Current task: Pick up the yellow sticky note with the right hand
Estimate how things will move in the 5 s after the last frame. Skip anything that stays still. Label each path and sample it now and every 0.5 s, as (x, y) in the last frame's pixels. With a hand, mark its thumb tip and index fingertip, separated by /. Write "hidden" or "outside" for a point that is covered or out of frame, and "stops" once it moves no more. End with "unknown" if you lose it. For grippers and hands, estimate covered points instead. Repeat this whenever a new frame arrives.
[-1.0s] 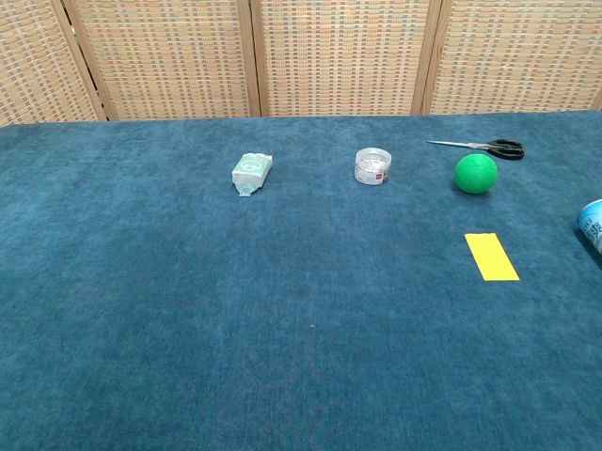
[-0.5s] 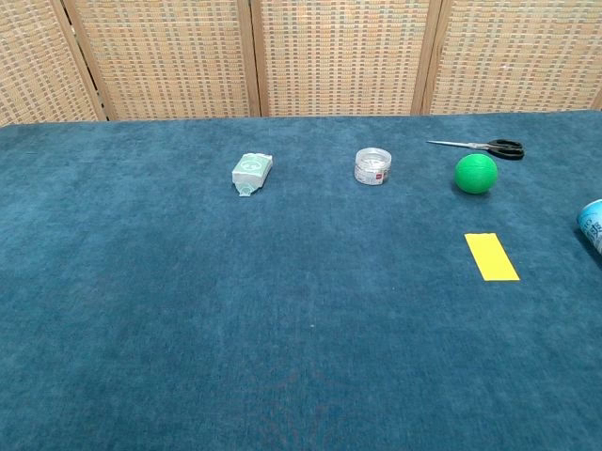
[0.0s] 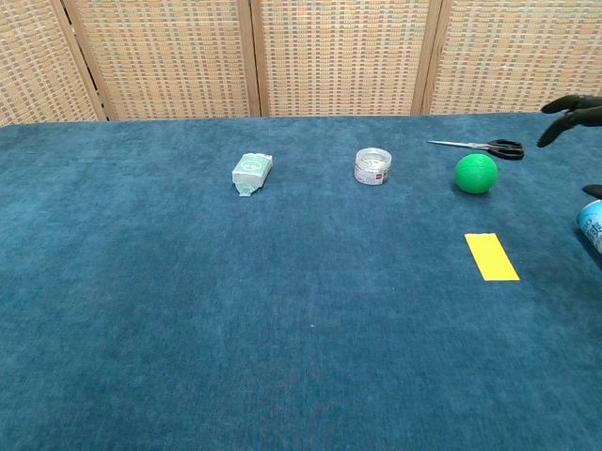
yellow sticky note: (491, 256) (491, 256) (491, 256) (491, 256) (491, 256) (492, 257) (491, 256) (491, 256) (491, 256) (493, 256) (513, 259)
right robot hand: (583, 189)/(539, 145) (523, 213)/(496, 191) (508, 227)/(487, 213) (493, 239)/(473, 225) (496, 243)/(476, 229) (499, 247)/(480, 234) (495, 234)/(490, 231) (494, 234)/(483, 218) (488, 241)/(483, 229) (485, 242)/(494, 237) (517, 238)/(529, 232)

